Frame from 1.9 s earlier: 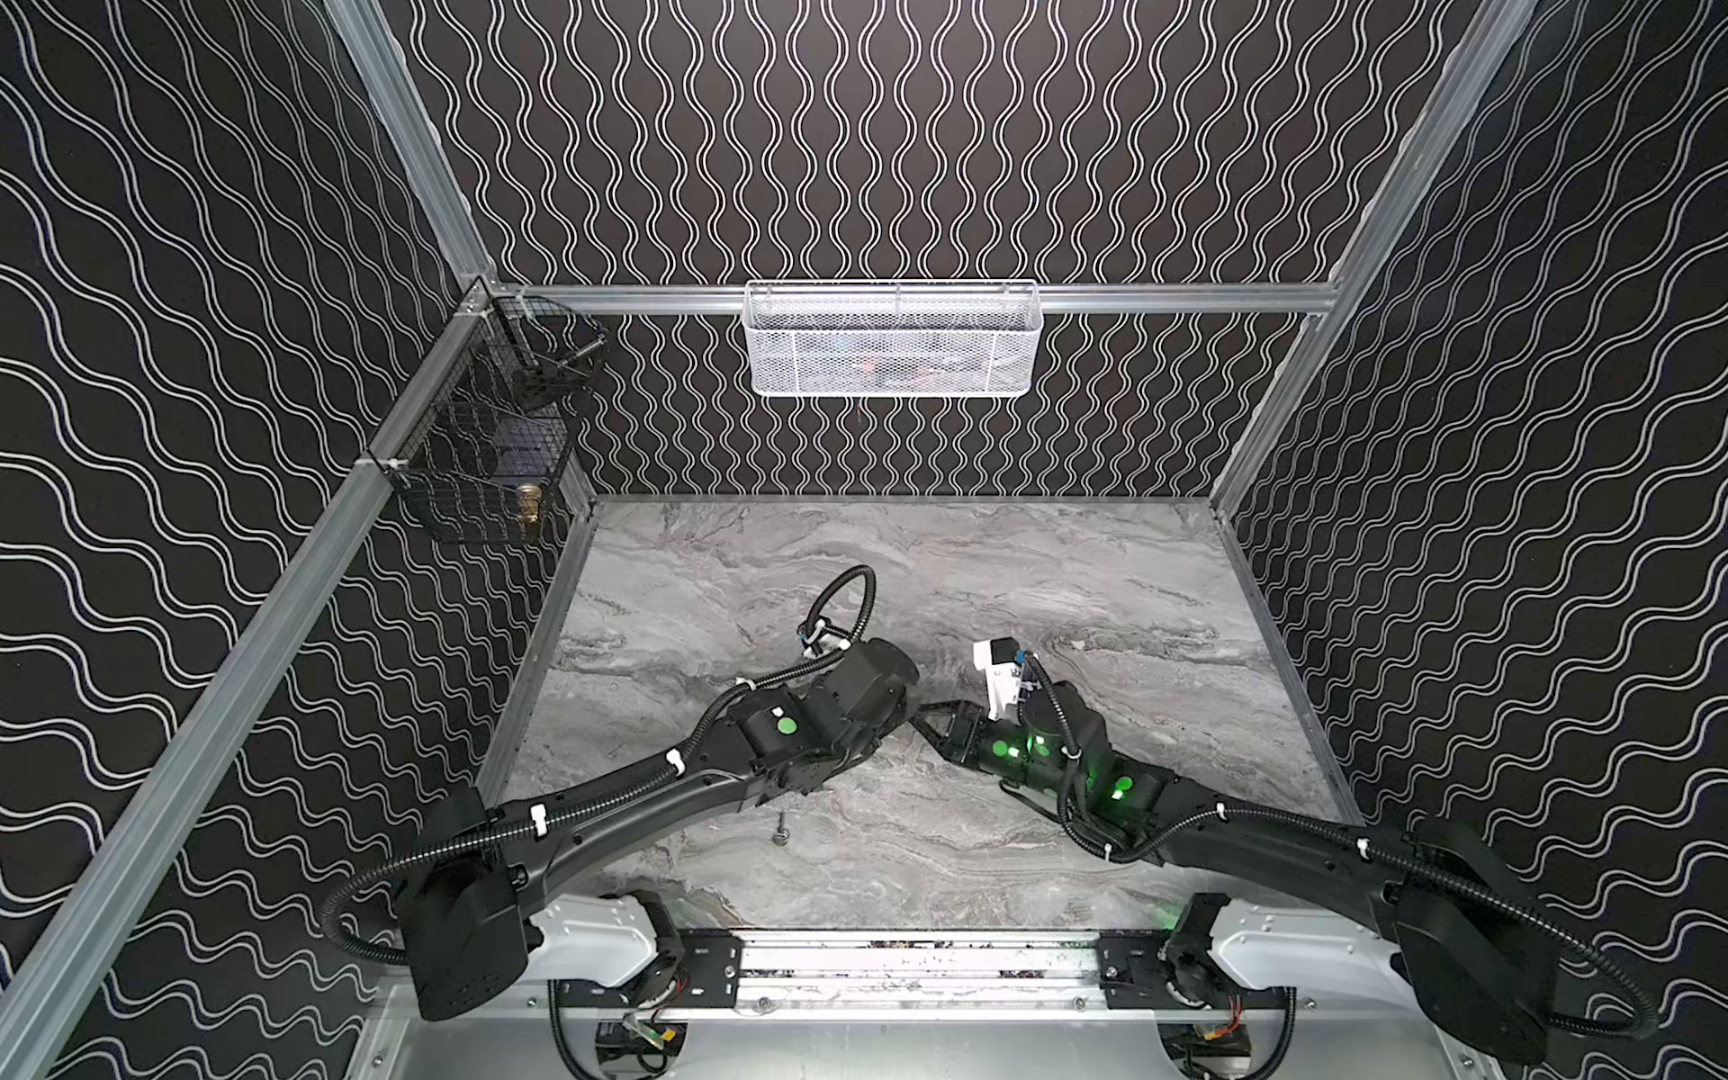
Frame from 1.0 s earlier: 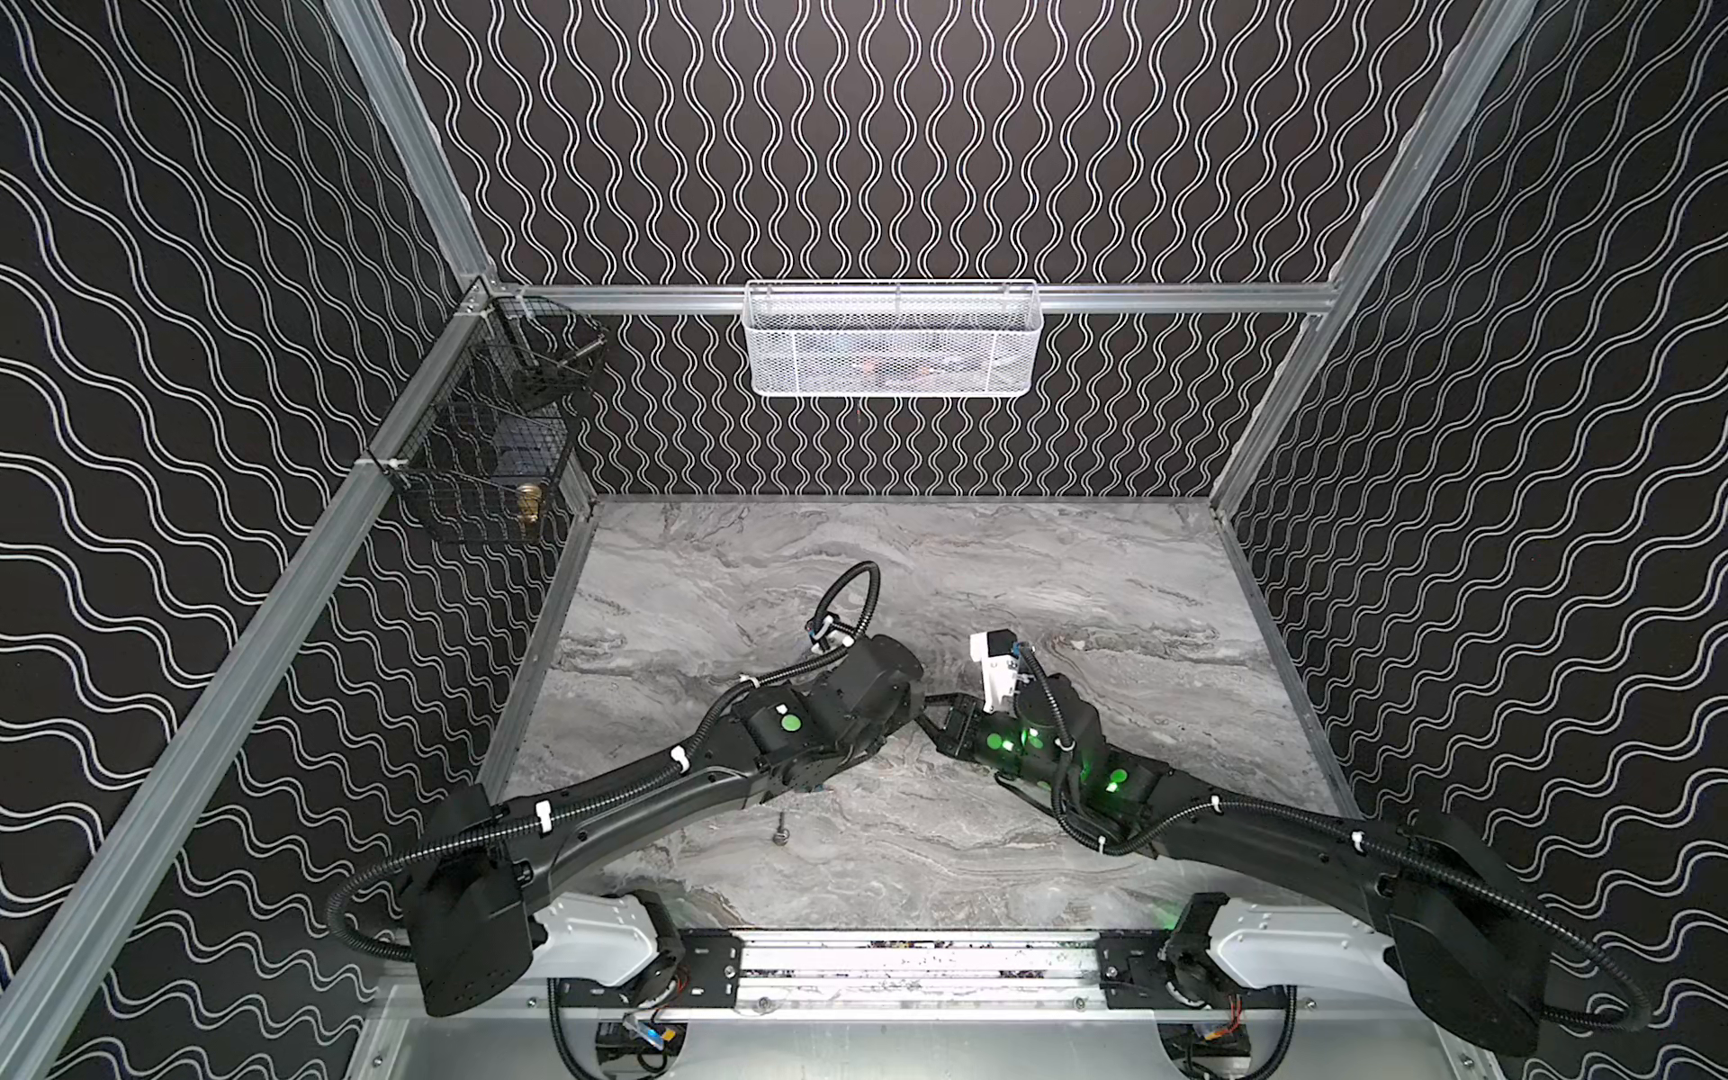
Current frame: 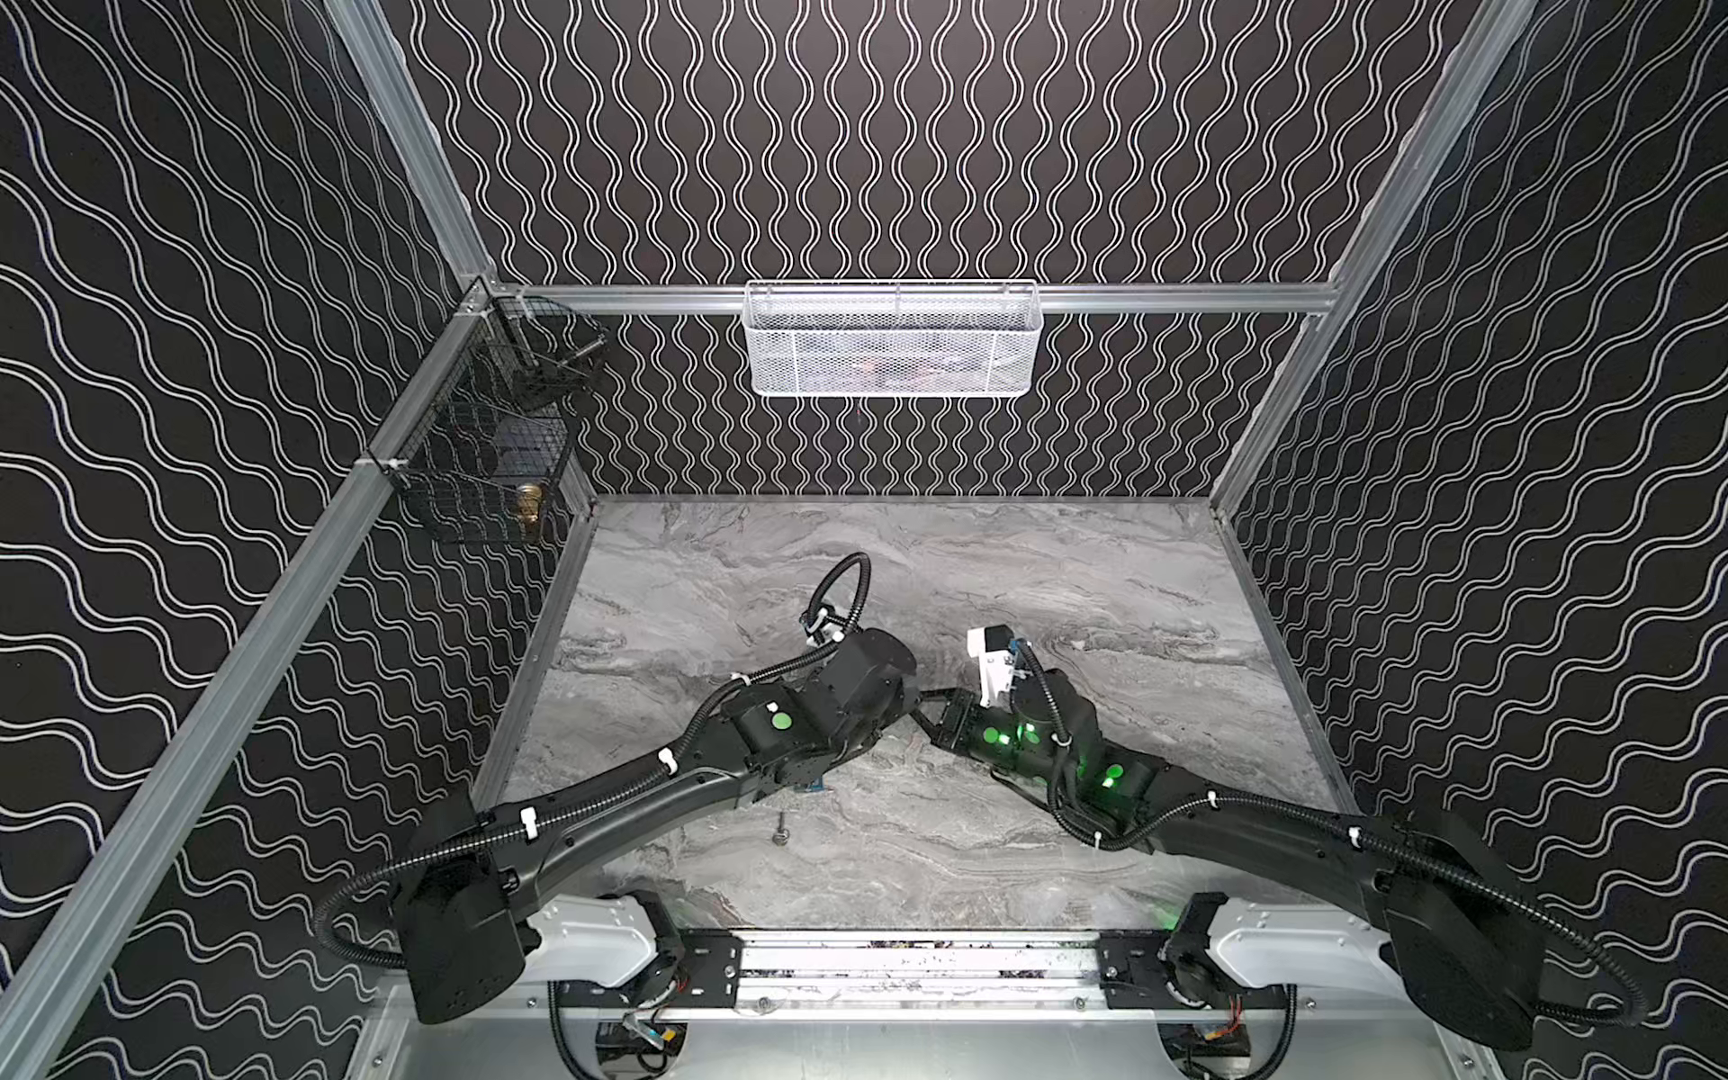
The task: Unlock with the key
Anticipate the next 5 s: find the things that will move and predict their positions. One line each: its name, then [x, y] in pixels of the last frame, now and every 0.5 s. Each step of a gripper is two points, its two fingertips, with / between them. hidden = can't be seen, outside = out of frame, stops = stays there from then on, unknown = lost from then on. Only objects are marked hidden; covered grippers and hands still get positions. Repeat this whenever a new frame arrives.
robot's left gripper: [893, 683]/[911, 670] [898, 679]/[913, 665] [901, 673]/[915, 658] [882, 667]/[898, 654] [840, 677]/[861, 675] [839, 706]/[859, 716] stops
robot's right gripper: [904, 697]/[904, 697] [904, 691]/[904, 691] [905, 683]/[905, 684] [904, 681]/[910, 686] [904, 673]/[927, 673] [873, 666]/[915, 658] [851, 668]/[898, 657] [851, 672]/[900, 659] [856, 670]/[906, 652] [864, 677]/[914, 657] [876, 685]/[927, 665]

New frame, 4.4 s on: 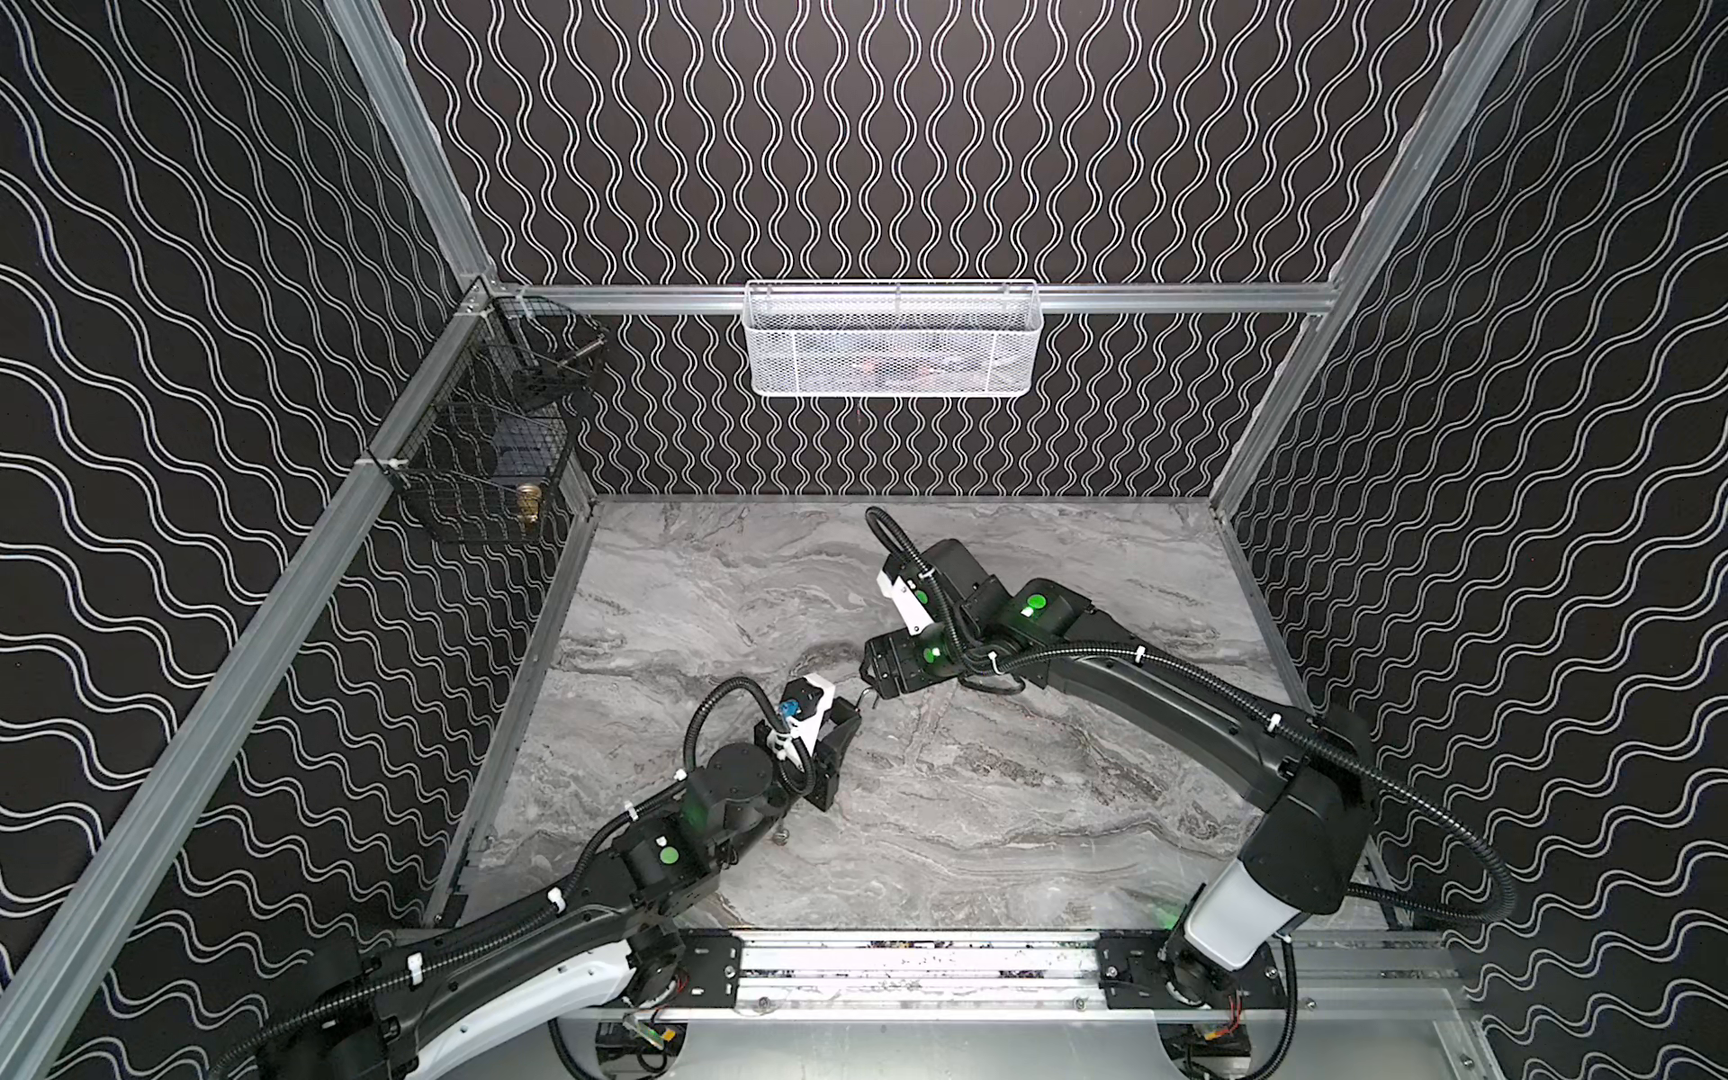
robot's left gripper: [837, 706]/[857, 718] [837, 704]/[856, 716] [839, 693]/[859, 704] [821, 693]/[840, 699] [814, 695]/[833, 699] [809, 693]/[827, 698] [802, 692]/[833, 699] [793, 684]/[852, 694] [777, 681]/[838, 673] [762, 676]/[822, 661] [710, 725]/[772, 699]
robot's right gripper: [862, 674]/[913, 654] [872, 684]/[922, 663] [894, 676]/[947, 660] [909, 693]/[961, 685] [910, 710]/[960, 705] [906, 717]/[954, 714] [907, 720]/[955, 718] [910, 718]/[956, 716] [911, 719]/[957, 716] [887, 728]/[935, 716] [821, 825]/[866, 793]

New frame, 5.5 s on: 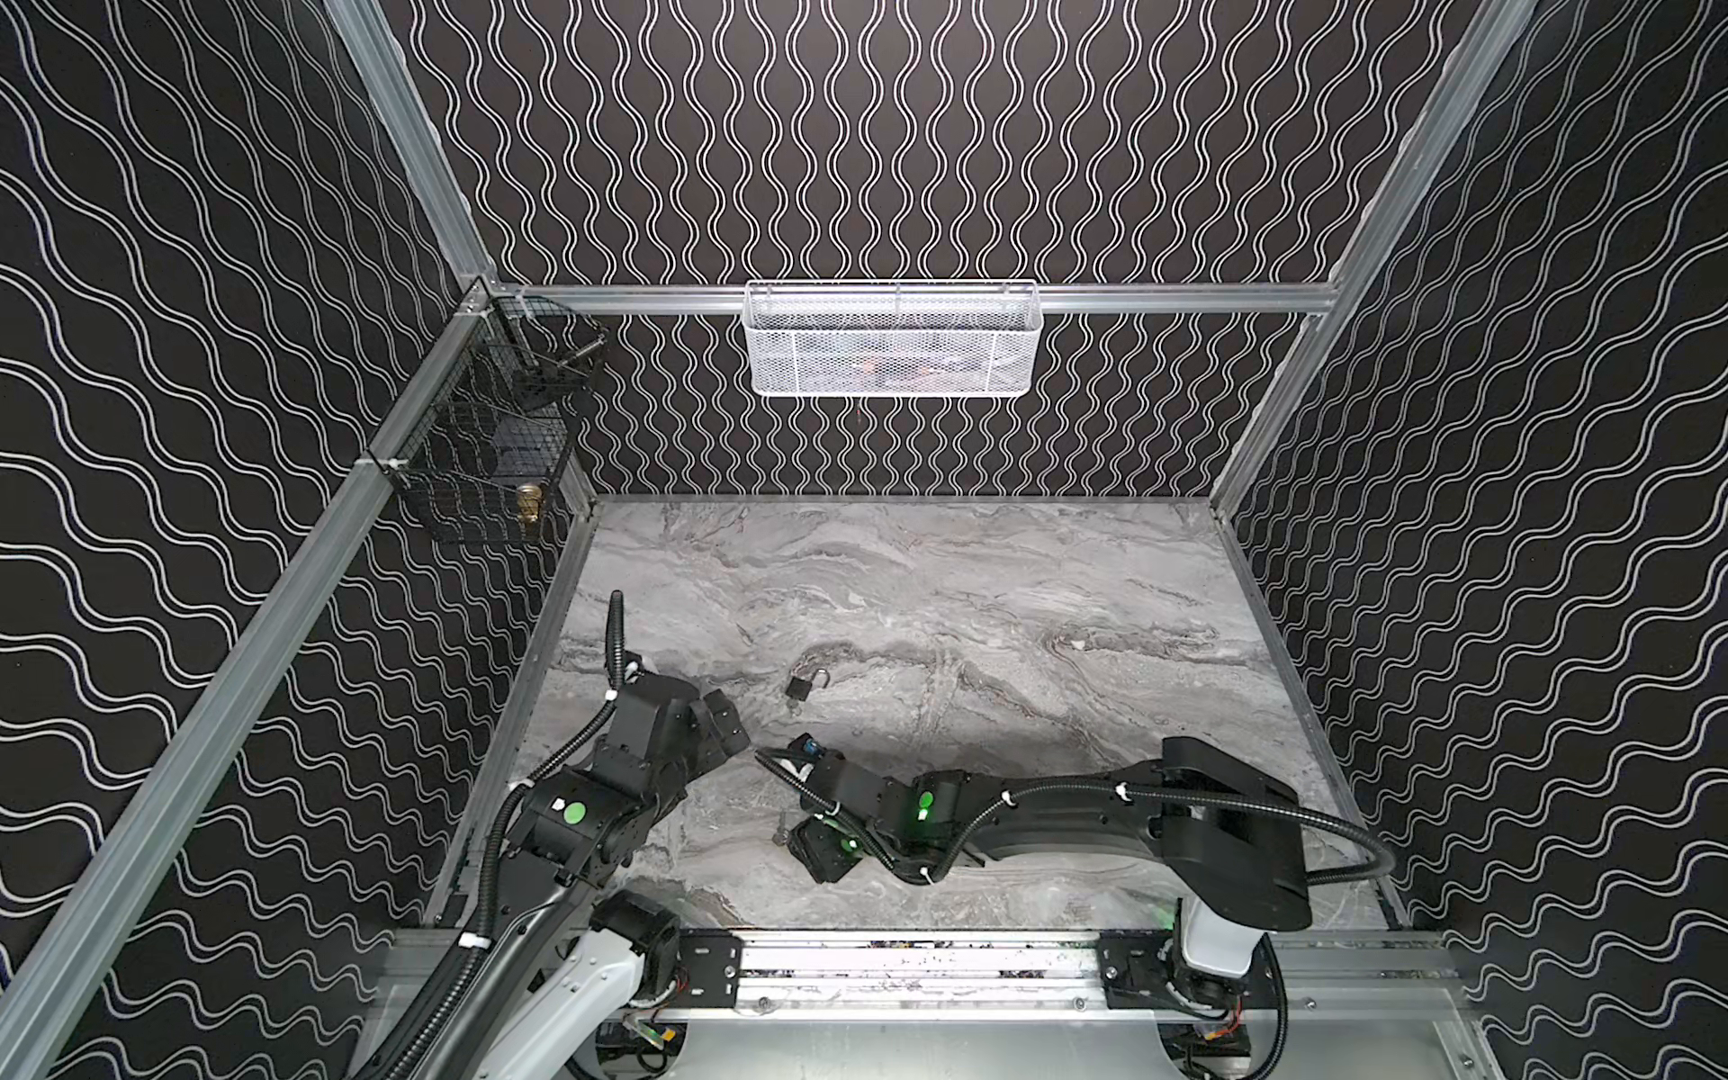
robot's left gripper: [666, 747]/[731, 708] [636, 760]/[701, 714] [623, 767]/[688, 717] [633, 768]/[694, 717] [623, 774]/[684, 721] [617, 784]/[678, 730] [620, 789]/[680, 735] [636, 790]/[694, 736] [658, 788]/[713, 735] stops
robot's right gripper: [791, 847]/[824, 818] [773, 847]/[798, 821] [780, 837]/[803, 813] [800, 819]/[822, 797] [785, 822]/[802, 809] [784, 824]/[798, 813] [778, 826]/[787, 818] [804, 818]/[808, 815] [825, 813]/[837, 803] [818, 823]/[832, 813] [820, 819]/[824, 816]

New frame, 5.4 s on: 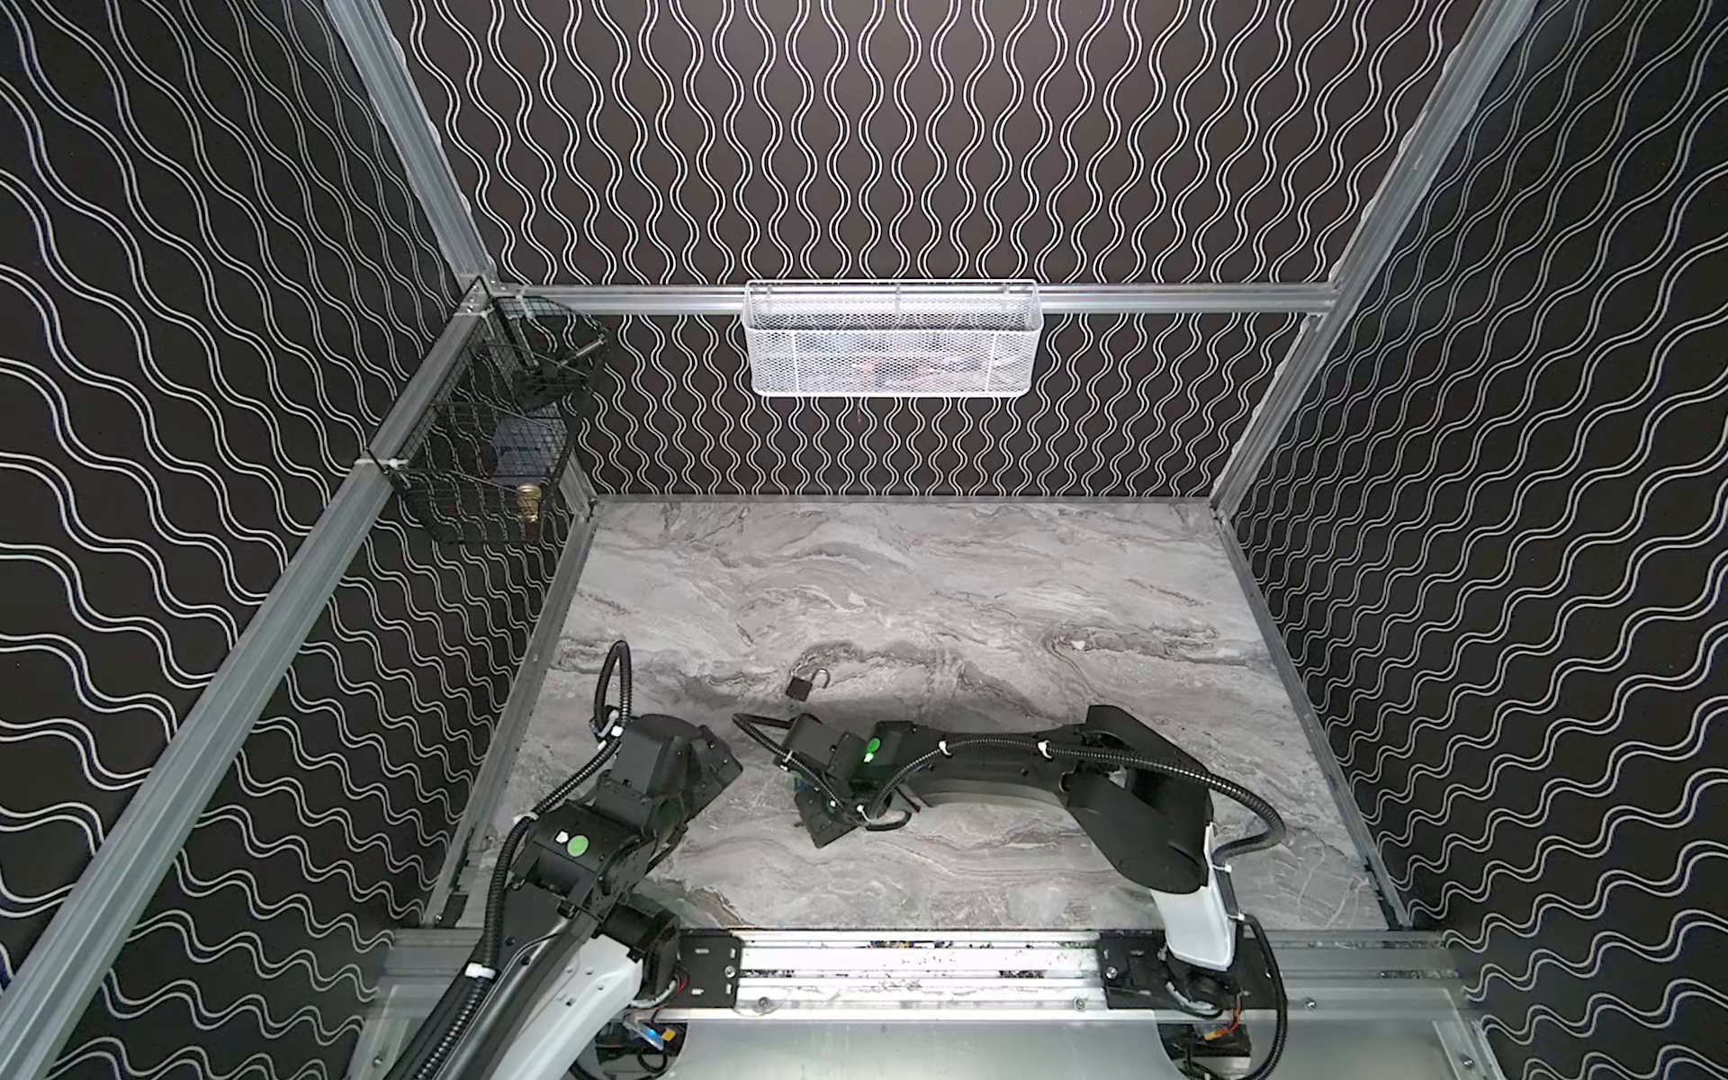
robot's left gripper: [668, 799]/[723, 748] [680, 796]/[733, 744] [691, 793]/[744, 744] [695, 792]/[748, 743] [726, 773]/[773, 733] [777, 704]/[822, 691] [834, 674]/[868, 696] [893, 685]/[919, 721] [914, 685]/[928, 705] [922, 694]/[923, 695] [932, 695]/[932, 695]
robot's right gripper: [823, 813]/[823, 813] [831, 801]/[831, 801] [820, 801]/[833, 794] [824, 801]/[824, 801] [849, 781]/[849, 781] [877, 713]/[877, 713] [896, 679]/[897, 679] [912, 669]/[913, 669] stops

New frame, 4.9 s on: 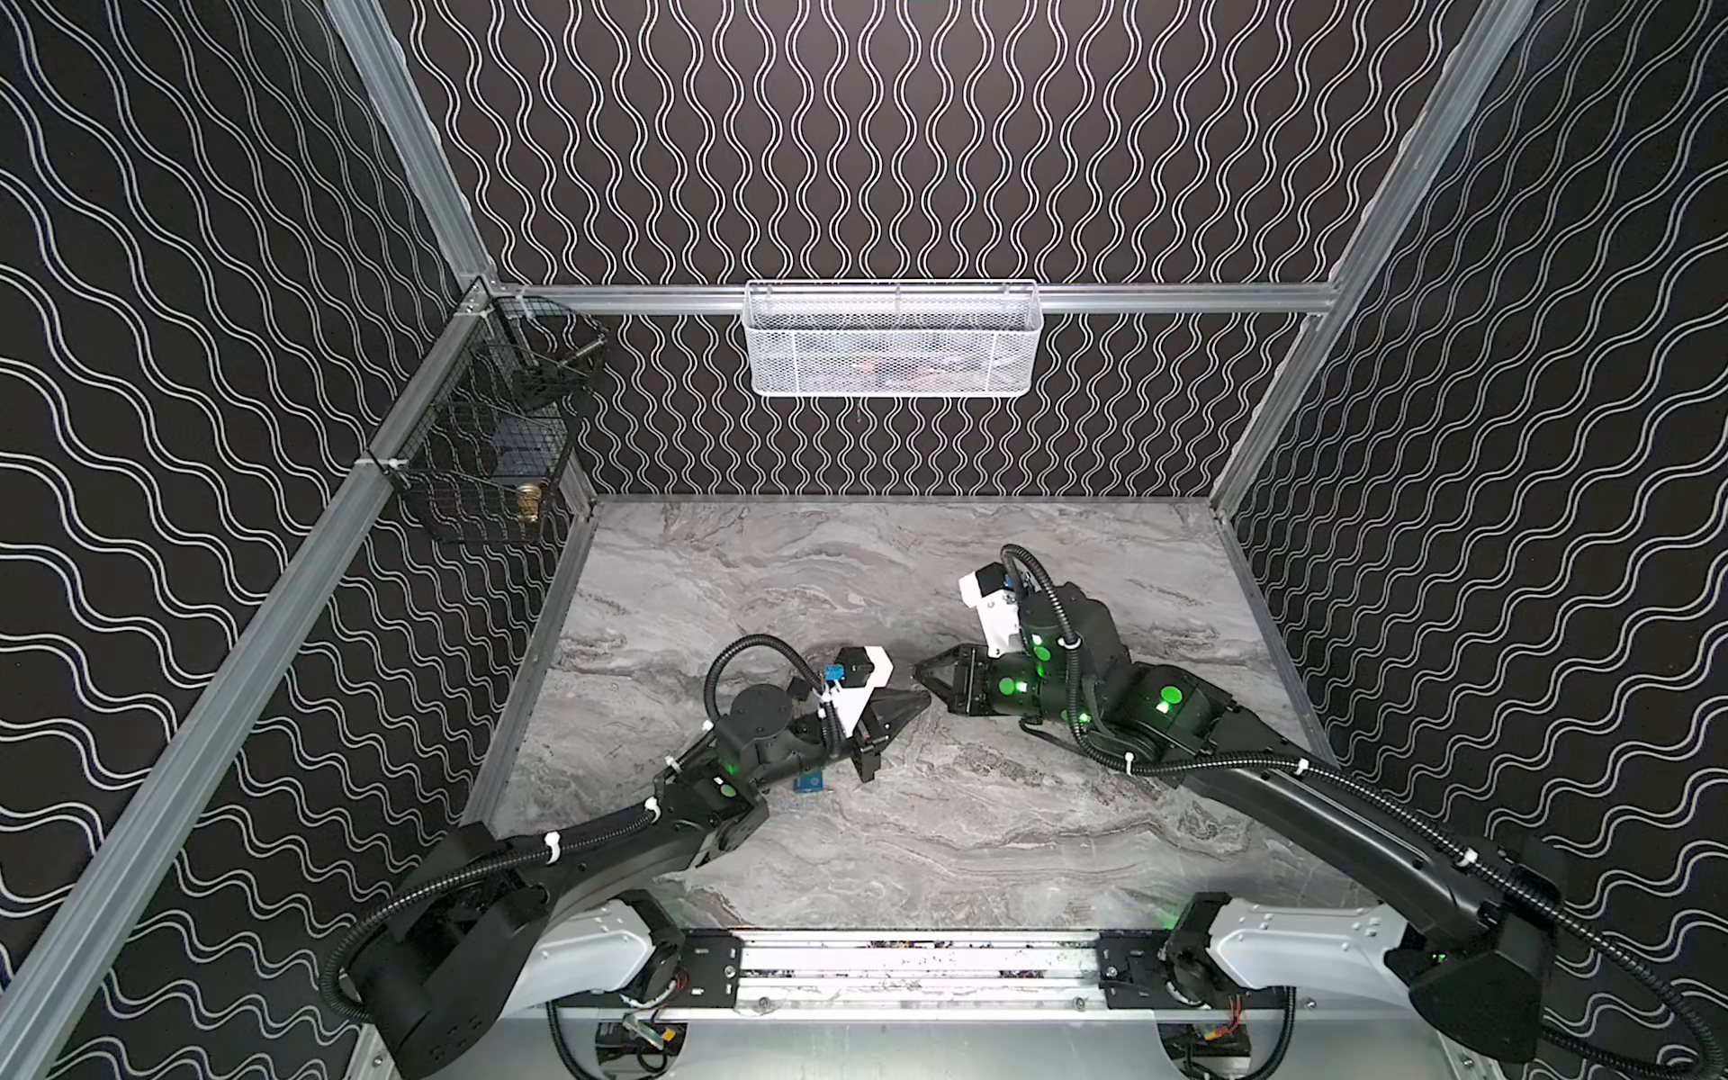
small silver key: hidden hidden hidden hidden hidden [948, 648] [948, 618] [940, 607] [948, 599] [930, 618] [913, 637]
robot's left gripper: [929, 698]/[929, 699] [939, 685]/[939, 686] [943, 687]/[944, 688] [947, 689]/[948, 690] [947, 688]/[949, 691] [901, 642]/[930, 662] [914, 609]/[935, 602] [939, 596]/[948, 592] [939, 594]/[941, 592] [924, 596]/[924, 596] [899, 625]/[900, 625]
robot's right gripper: [915, 668]/[919, 668] [917, 655]/[932, 648] [926, 676]/[938, 664] [928, 673]/[933, 667] [933, 668]/[934, 667] [952, 636]/[952, 635] [949, 599]/[949, 599] [953, 587]/[954, 587] [956, 587]/[957, 587] [953, 587]/[959, 588] [956, 618]/[978, 609]

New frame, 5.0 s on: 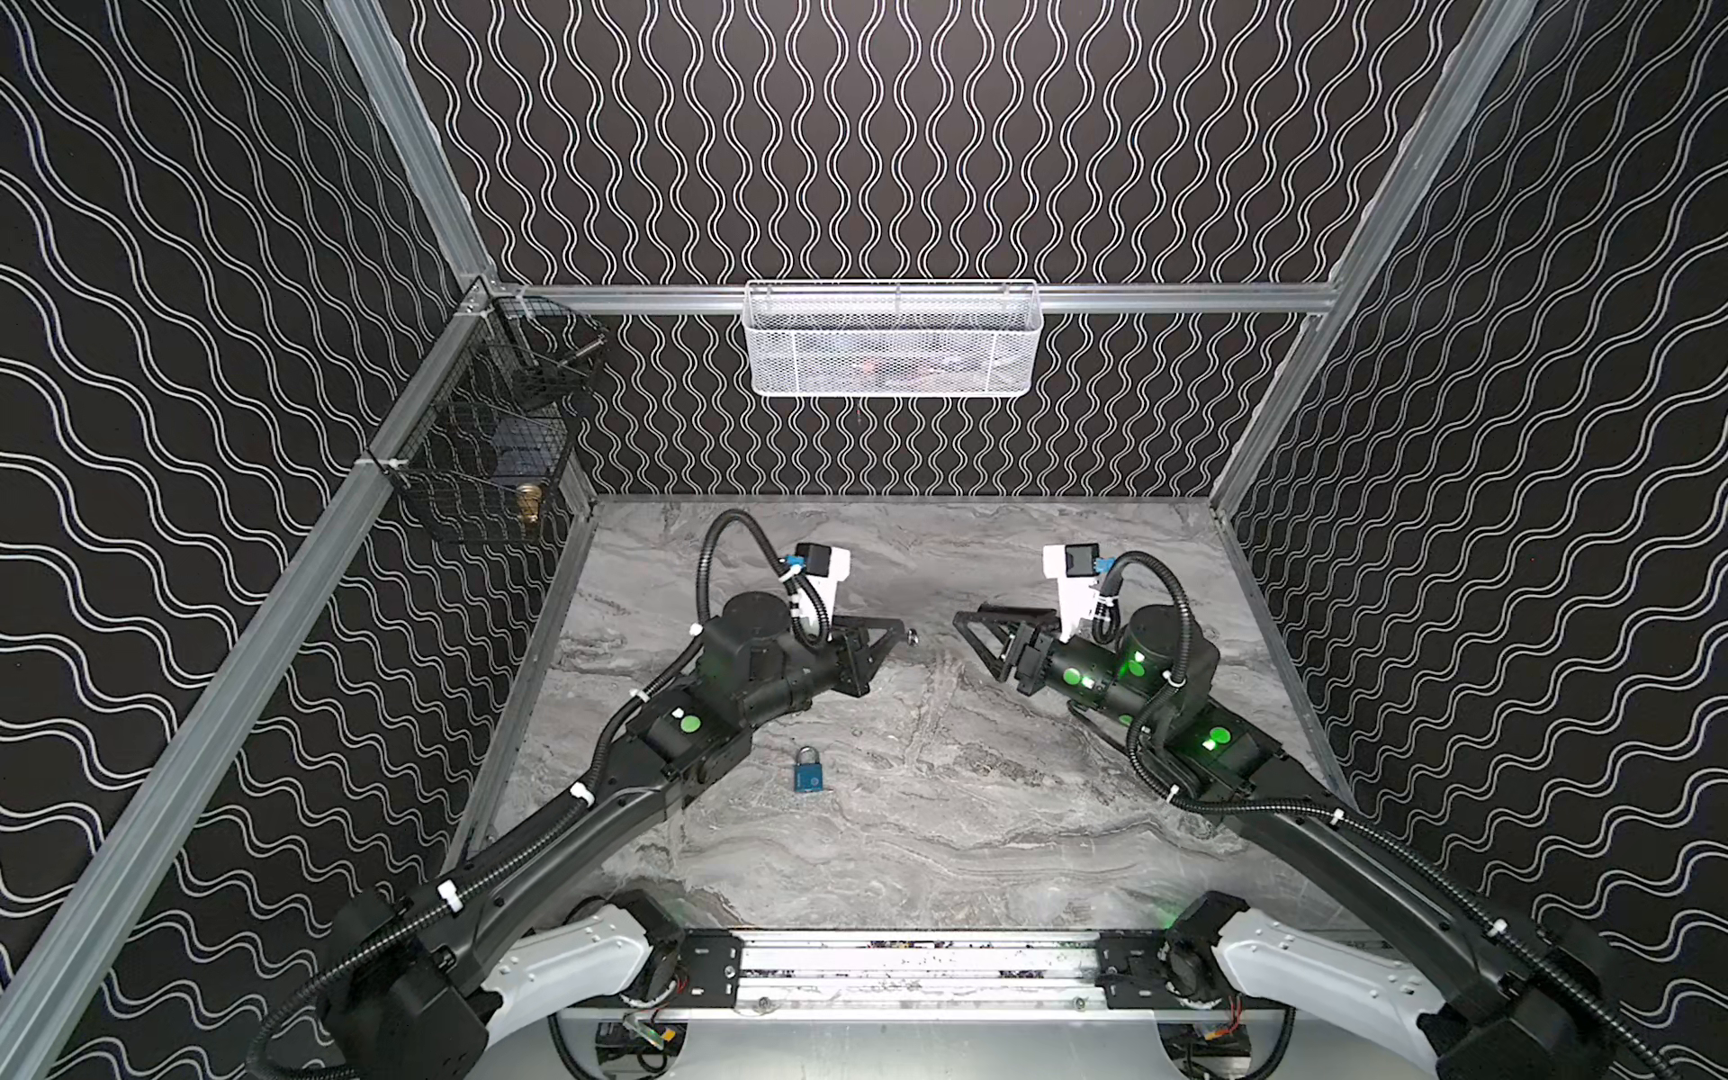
small silver key: [913, 637] [932, 668] [934, 673] [934, 676] [937, 678] [946, 673] [955, 679] [961, 710] [952, 743] stops
robot's left gripper: [899, 625]/[900, 625] [923, 657]/[924, 657] [929, 661]/[929, 661] [933, 662]/[933, 662] [938, 661]/[938, 661] [947, 652]/[947, 652] [901, 637]/[931, 643] [839, 723]/[882, 722] [810, 771]/[856, 769] [797, 784]/[840, 776] [799, 775]/[836, 767]
robot's right gripper: [956, 618]/[978, 609] [939, 679]/[951, 665] [937, 683]/[941, 672] [933, 683]/[934, 676] [940, 682]/[940, 679] [945, 679]/[945, 679] [963, 682]/[963, 682] [969, 726]/[969, 726] [960, 760]/[961, 760] stops

